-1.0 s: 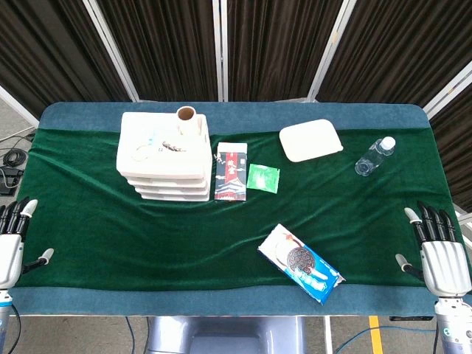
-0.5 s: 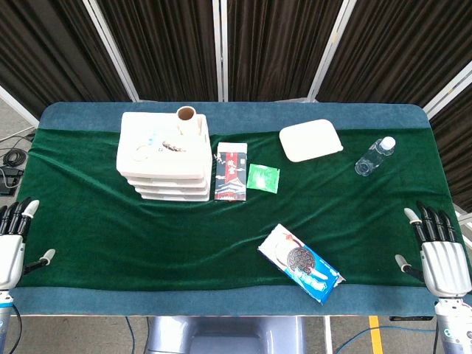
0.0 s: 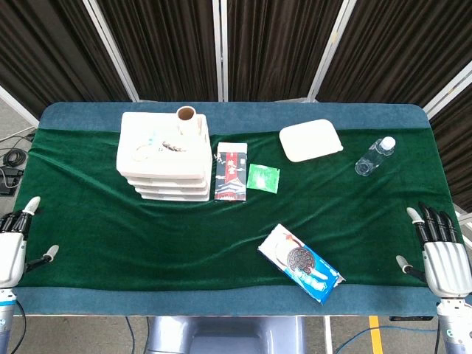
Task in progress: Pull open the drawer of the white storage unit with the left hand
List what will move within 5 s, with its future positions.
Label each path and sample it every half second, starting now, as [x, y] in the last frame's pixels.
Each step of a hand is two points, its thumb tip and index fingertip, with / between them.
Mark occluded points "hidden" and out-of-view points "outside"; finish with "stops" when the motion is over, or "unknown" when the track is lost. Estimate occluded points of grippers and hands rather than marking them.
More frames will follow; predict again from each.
left robot hand: [57, 246]/[38, 198] [97, 242]/[107, 213] [124, 226]/[137, 203] [141, 217]/[152, 195] [152, 215]/[163, 194] [162, 213]/[169, 193] [168, 212]/[173, 191] [171, 213]/[175, 194] [172, 217]/[179, 199] [167, 222]/[177, 202] [157, 227]/[167, 203]

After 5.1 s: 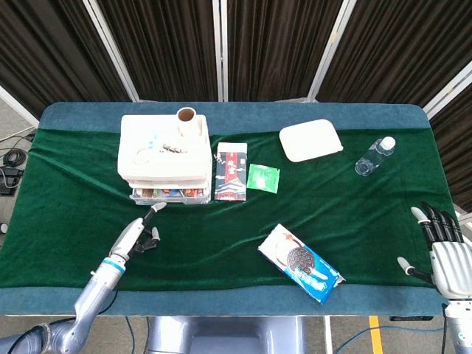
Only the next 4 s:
clear plastic drawer with snacks: [170, 176] [170, 176] [170, 176] [170, 177] [171, 182] [171, 190] [171, 199] [171, 205] [171, 205]
left robot hand: [154, 229]/[164, 204] [148, 229]/[161, 203] [143, 218]/[152, 196] [144, 214]/[152, 195] [146, 215]/[155, 201] [148, 221]/[157, 209] [150, 227]/[160, 216] [151, 227]/[158, 212] [150, 226]/[155, 202]

